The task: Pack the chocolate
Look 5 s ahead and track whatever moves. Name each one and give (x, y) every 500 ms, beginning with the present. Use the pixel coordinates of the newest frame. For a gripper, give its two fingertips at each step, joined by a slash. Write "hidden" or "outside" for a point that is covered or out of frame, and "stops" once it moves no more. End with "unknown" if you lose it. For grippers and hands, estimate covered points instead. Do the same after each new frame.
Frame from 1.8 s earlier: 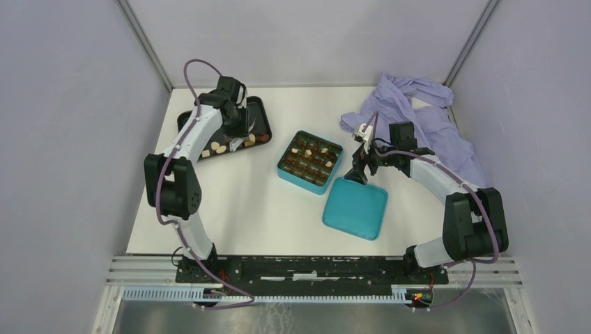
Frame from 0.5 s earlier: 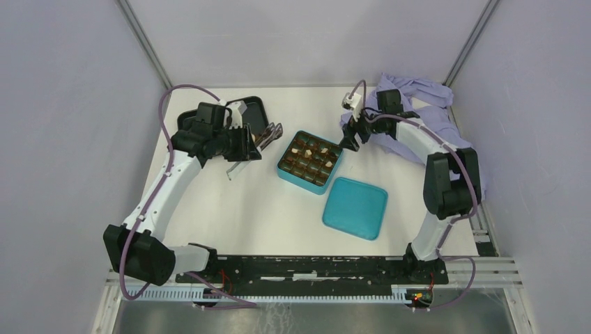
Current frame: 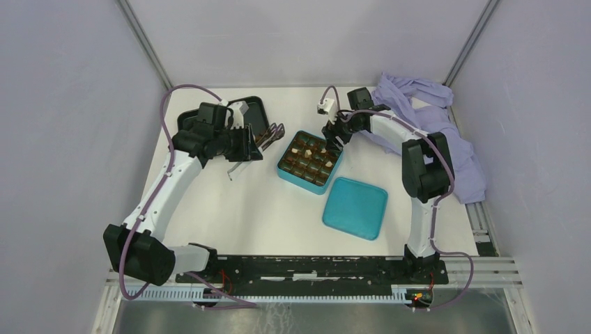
metal tongs: (256, 150) (258, 151) (261, 156) (264, 156) (271, 162) (274, 169) (274, 174) (274, 174) (270, 163) (266, 149) (260, 145)
teal chocolate box: (310, 161) (310, 161) (314, 160) (319, 148) (316, 155) (312, 162) stops
robot's left gripper: (255, 157)/(262, 157) (257, 158)/(264, 158) (260, 164)/(266, 164) (262, 163)/(268, 164) (269, 170)/(275, 171) (273, 176)/(280, 178) (273, 181)/(280, 183) (274, 182)/(282, 184) (270, 170)/(279, 171) (261, 152)/(270, 152) (255, 150)/(266, 150)
robot's right gripper: (327, 148)/(332, 135) (326, 146)/(329, 139) (329, 138)/(329, 138) (336, 127)/(336, 126) (332, 134)/(332, 134) (328, 143)/(328, 142) (326, 145)/(328, 142) (323, 148)/(331, 136) (329, 152)/(337, 134) (340, 162)/(346, 144) (343, 167)/(350, 148)

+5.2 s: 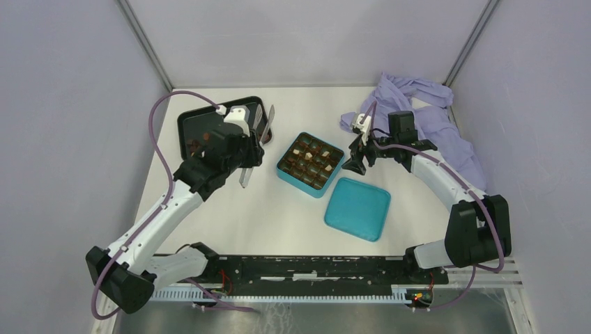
metal tongs: (258, 145) (254, 145) (250, 144) (245, 144) (242, 143) (241, 142) (239, 140) (238, 139) (238, 140) (234, 141) (224, 143)
teal chocolate box: (311, 164) (311, 164) (311, 164) (311, 164) (311, 162) (312, 156) (313, 150) (311, 150) (307, 160) (304, 166) (304, 166)
robot's left gripper: (252, 150)/(263, 150) (247, 151)/(258, 150) (241, 152)/(250, 151) (239, 151)/(249, 149) (239, 151)/(249, 149) (238, 150)/(248, 148) (235, 146)/(245, 145) (234, 146)/(244, 144) (235, 146)/(244, 144) (235, 149)/(244, 147) (227, 151)/(236, 149)
robot's right gripper: (342, 166)/(349, 147) (342, 170)/(349, 152) (339, 156)/(345, 141) (326, 149)/(331, 138) (327, 148)/(328, 145) (328, 129)/(328, 129) (328, 122)/(328, 122) (329, 124)/(329, 124) (321, 134)/(321, 134) (318, 145)/(320, 141) (324, 139)/(333, 124)

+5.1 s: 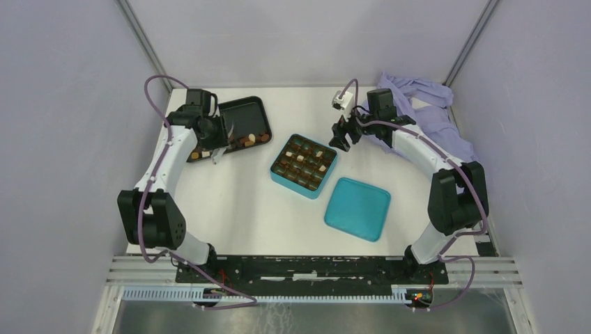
metal tongs: (222, 143) (218, 144) (218, 144) (219, 145) (222, 146) (228, 145) (234, 143) (262, 162) (281, 172) (288, 175) (288, 173)
robot's left gripper: (220, 148)/(230, 146) (216, 149)/(226, 147) (216, 151)/(227, 150) (217, 152)/(225, 151) (217, 151)/(226, 150) (217, 147)/(226, 145) (228, 146)/(236, 144) (259, 170)/(267, 169) (279, 180)/(287, 180) (285, 180)/(294, 181) (284, 177)/(295, 179)
robot's right gripper: (329, 144)/(338, 128) (333, 155)/(342, 139) (333, 156)/(341, 140) (332, 157)/(340, 141) (332, 157)/(340, 141) (332, 157)/(340, 141) (332, 157)/(340, 141) (335, 158)/(343, 143) (341, 160)/(350, 146) stops

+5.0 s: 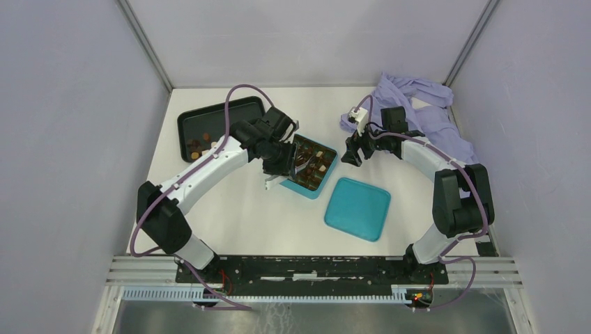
metal tongs: (288, 173) (286, 172) (274, 150) (238, 140) (210, 145) (198, 148) (198, 146) (200, 148) (199, 145) (199, 140) (227, 143)
robot's left gripper: (284, 177)/(295, 179) (284, 173)/(293, 174) (270, 155)/(279, 155) (232, 144)/(241, 143) (209, 151)/(218, 149) (198, 152)/(207, 148) (198, 150)/(208, 146) (201, 151)/(210, 148) (201, 149)/(207, 146) (201, 145)/(208, 142) (220, 142)/(226, 139)

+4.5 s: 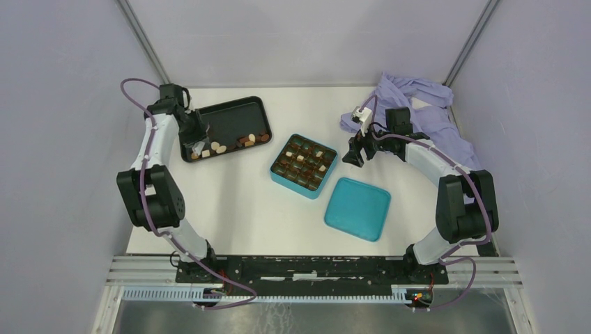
metal tongs: (199, 140) (229, 144) (259, 150) (279, 164) (290, 176) (291, 179) (291, 179) (291, 177) (283, 161) (248, 139) (238, 144)
robot's left gripper: (202, 144)/(209, 142) (222, 142)/(227, 140) (260, 156)/(265, 156) (280, 176)/(285, 177) (289, 185)/(294, 186) (288, 185)/(294, 186) (288, 184)/(294, 186) (288, 183)/(295, 185) (282, 166)/(288, 168) (247, 144)/(254, 143) (236, 151)/(244, 149)

